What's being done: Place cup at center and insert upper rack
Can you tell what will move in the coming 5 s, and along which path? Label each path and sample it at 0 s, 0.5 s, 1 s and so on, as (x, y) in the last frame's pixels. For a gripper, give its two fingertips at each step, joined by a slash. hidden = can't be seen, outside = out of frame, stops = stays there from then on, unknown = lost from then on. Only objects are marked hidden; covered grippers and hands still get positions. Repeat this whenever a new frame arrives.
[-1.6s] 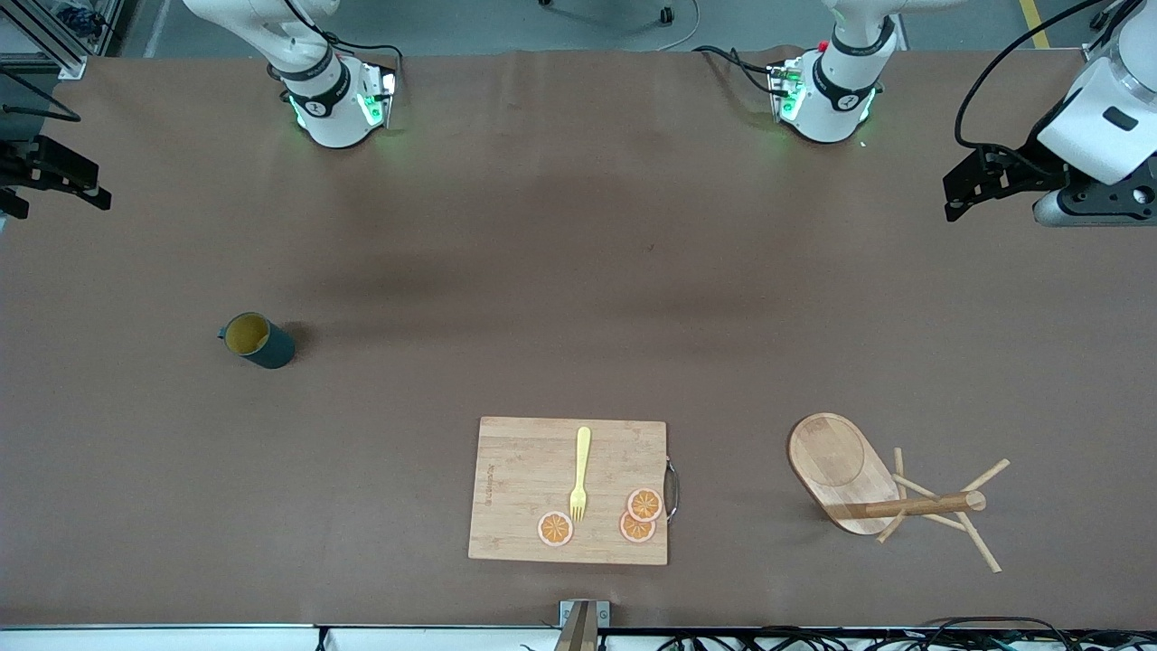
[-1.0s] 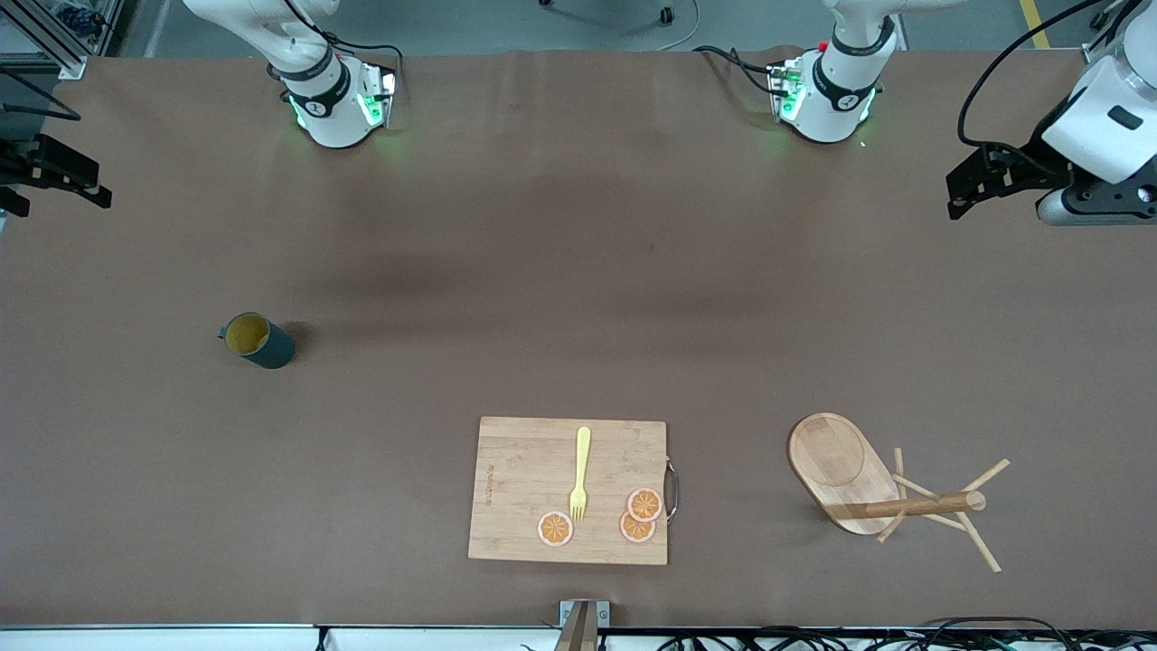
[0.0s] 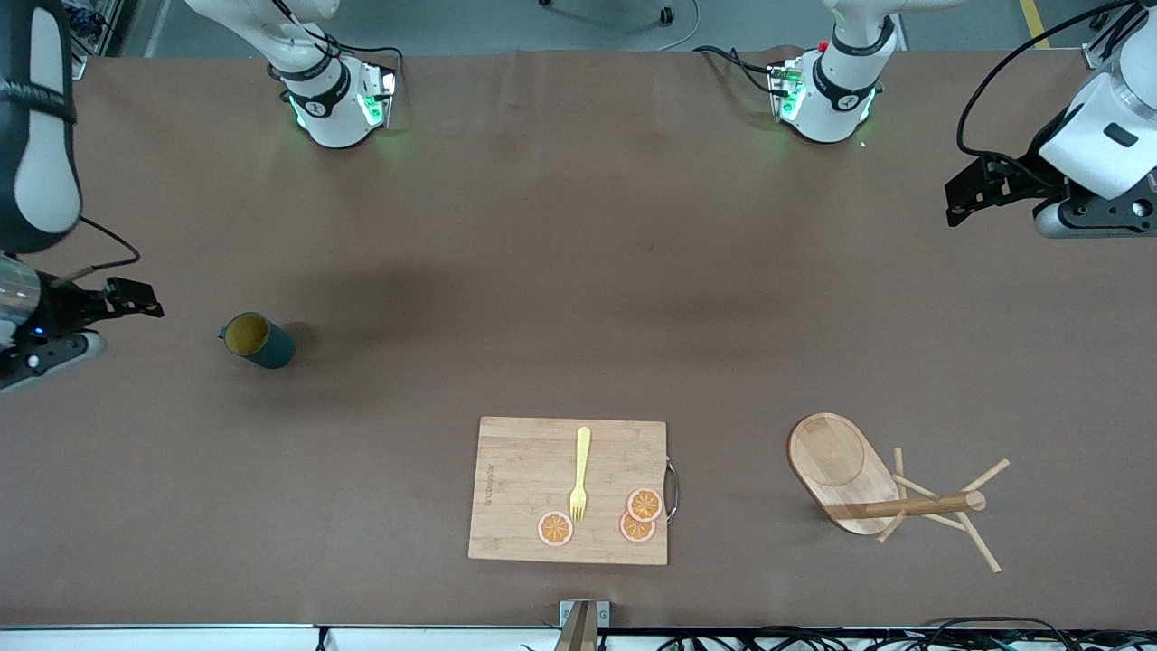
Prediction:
dark teal mug: (258, 340) (258, 340) (258, 340) (323, 323) (403, 303) (483, 283) (538, 284) (586, 290) stops
robot's left gripper: (953, 220)/(1033, 219) (951, 222)/(1030, 222) (951, 222)/(1030, 222) (949, 222)/(1029, 221) (948, 222)/(1027, 221) (945, 221)/(1025, 221) (946, 221)/(1025, 221) (938, 231)/(1015, 232) (902, 230)/(978, 233) (768, 233)/(835, 228) (656, 241)/(714, 226)
robot's right gripper: (100, 337)/(158, 311) (167, 350)/(214, 324) (212, 353)/(251, 330) (244, 343)/(250, 339) (298, 320)/(300, 320) (443, 279)/(445, 279) (549, 268)/(551, 269) (567, 283)/(583, 287) (544, 272)/(593, 281) (422, 274)/(482, 275) (220, 317)/(283, 306)

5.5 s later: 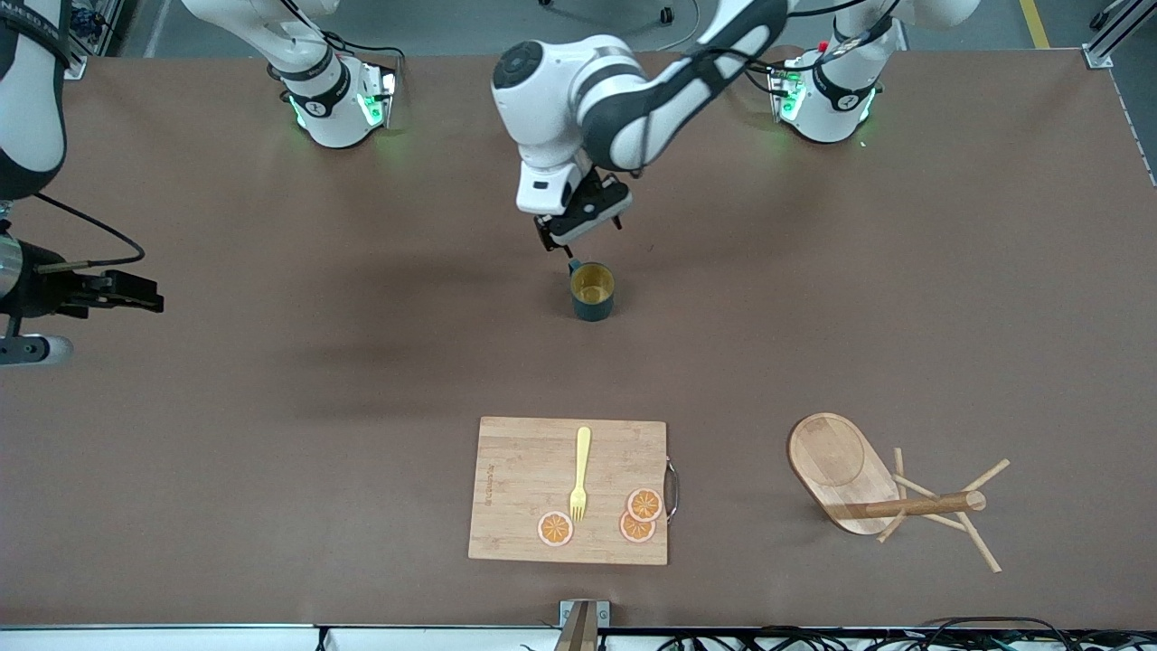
dark teal mug: (591, 291) (591, 291) (591, 291) (592, 294) (591, 297) (584, 301) (630, 313) (701, 358) (773, 404) (830, 439) (869, 449)
robot's left gripper: (572, 252)/(617, 227) (543, 244)/(582, 218) (547, 266)/(582, 244) (561, 283)/(591, 265) (572, 284)/(581, 279) (561, 288)/(569, 282) (601, 294)/(610, 285) (680, 339)/(689, 328) (768, 391)/(773, 379) (840, 427)/(841, 415) (882, 437)/(882, 426)
robot's right gripper: (89, 311)/(159, 305) (67, 305)/(138, 302) (84, 287)/(153, 291) (54, 268)/(127, 269) (56, 262)/(128, 262) (59, 273)/(132, 271) (48, 270)/(123, 268) (15, 245)/(93, 246) (20, 240)/(96, 241) (23, 238)/(100, 239) (1, 236)/(80, 237)

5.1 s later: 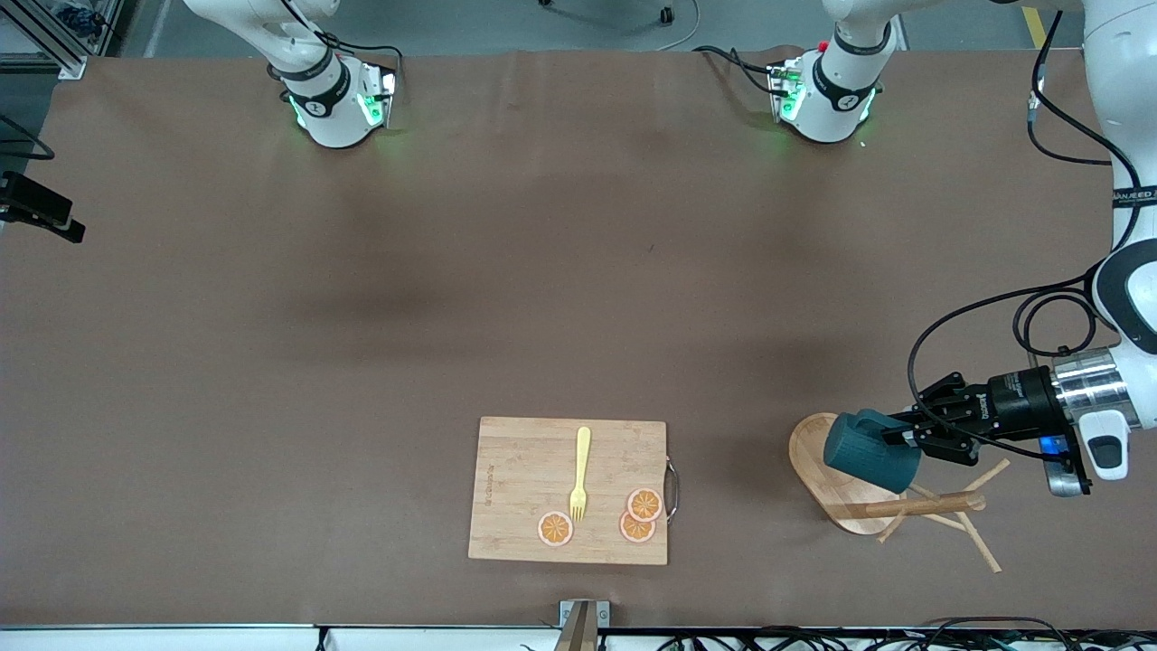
dark teal mug: (873, 450) (882, 460) (900, 471) (899, 474) (898, 477) (893, 479) stops
robot's left gripper: (886, 438)/(886, 427) (907, 450)/(905, 439) (920, 459)/(916, 448) (925, 461)/(921, 450) (926, 467)/(917, 445) (960, 468)/(943, 420) (968, 350)/(1003, 321) (1026, 272)/(1100, 270) (991, 233)/(1071, 234) (979, 203)/(1059, 203) (968, 181)/(1046, 181)
robot's right gripper: outside/(79, 236) (21, 235)/(97, 236) (27, 234)/(102, 235) (26, 234)/(101, 234) (20, 236)/(96, 237) (5, 236)/(83, 237) (7, 235)/(85, 237) (10, 235)/(87, 236) (13, 235)/(90, 236) (11, 243)/(89, 244) (21, 243)/(98, 243)

